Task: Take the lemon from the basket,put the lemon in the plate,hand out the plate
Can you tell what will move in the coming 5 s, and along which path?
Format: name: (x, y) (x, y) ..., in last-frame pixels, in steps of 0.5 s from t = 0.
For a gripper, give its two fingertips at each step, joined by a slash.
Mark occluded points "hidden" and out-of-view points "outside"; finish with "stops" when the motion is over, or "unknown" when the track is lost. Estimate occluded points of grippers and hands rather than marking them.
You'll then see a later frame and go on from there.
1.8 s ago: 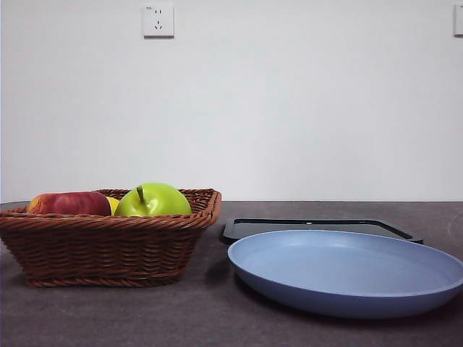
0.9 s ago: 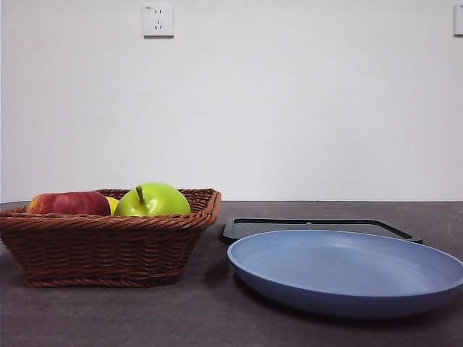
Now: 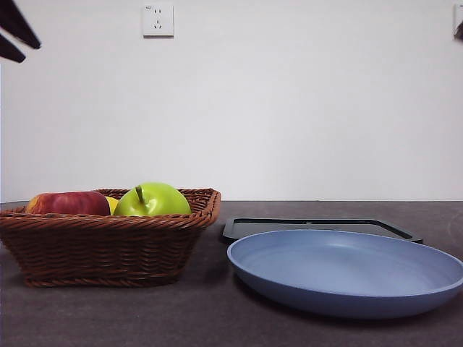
yellow lemon: (103, 214) (103, 214) (103, 214) (103, 214) (103, 214) (103, 214) (165, 87) (293, 63) (336, 139) (316, 168) (288, 155)
blue plate: (347, 273) (347, 273) (358, 259) (390, 178) (398, 159) (399, 158) (387, 179) (361, 173) (359, 175) (361, 185) (327, 171)
left gripper: (39, 46)/(23, 60) (48, 39)/(14, 68) (52, 37)/(14, 71) (100, 94)/(54, 119) (125, 154)/(71, 168) (131, 203)/(82, 207) (184, 74)/(145, 86) (323, 49)/(264, 64) (371, 130)/(307, 135) (373, 106)/(308, 125) outside
right gripper: (455, 36)/(462, 45) (418, 227)/(446, 235) (433, 241)/(446, 249) outside outside outside (462, 173)/(462, 181) (447, 168)/(452, 176) (446, 170)/(454, 178) (450, 178)/(457, 186) (399, 166)/(404, 175)

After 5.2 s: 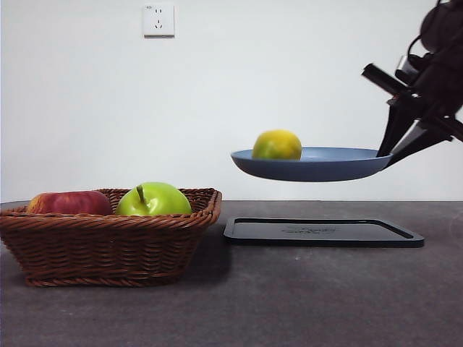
yellow lemon: (277, 149) (279, 209) stops
blue plate: (313, 164) (310, 213) (310, 220) stops
left gripper: outside outside outside outside (134, 0)/(81, 27) (42, 38)/(30, 43) (0, 53)/(3, 49) outside outside outside outside
right gripper: (377, 160)/(381, 169) (365, 208)/(371, 214) (358, 209)/(384, 218) (390, 131)/(398, 135) (411, 63)/(416, 67) (443, 43)/(447, 48) (456, 38)/(460, 44) stops

